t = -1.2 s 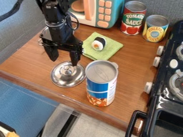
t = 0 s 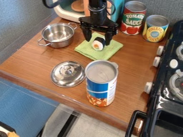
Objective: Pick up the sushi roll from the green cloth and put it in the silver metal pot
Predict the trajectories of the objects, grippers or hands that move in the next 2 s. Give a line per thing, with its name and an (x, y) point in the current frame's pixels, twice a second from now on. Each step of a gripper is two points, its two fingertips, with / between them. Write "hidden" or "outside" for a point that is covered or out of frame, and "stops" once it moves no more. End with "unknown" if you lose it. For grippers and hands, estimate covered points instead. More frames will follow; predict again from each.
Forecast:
sushi roll: (99, 44) (99, 44) (89, 36) (67, 26) (54, 31)
black robot gripper: (88, 41)/(107, 45) (90, 44)/(105, 47) (82, 38)/(95, 40) (60, 28)/(73, 30) (47, 26)/(63, 27)

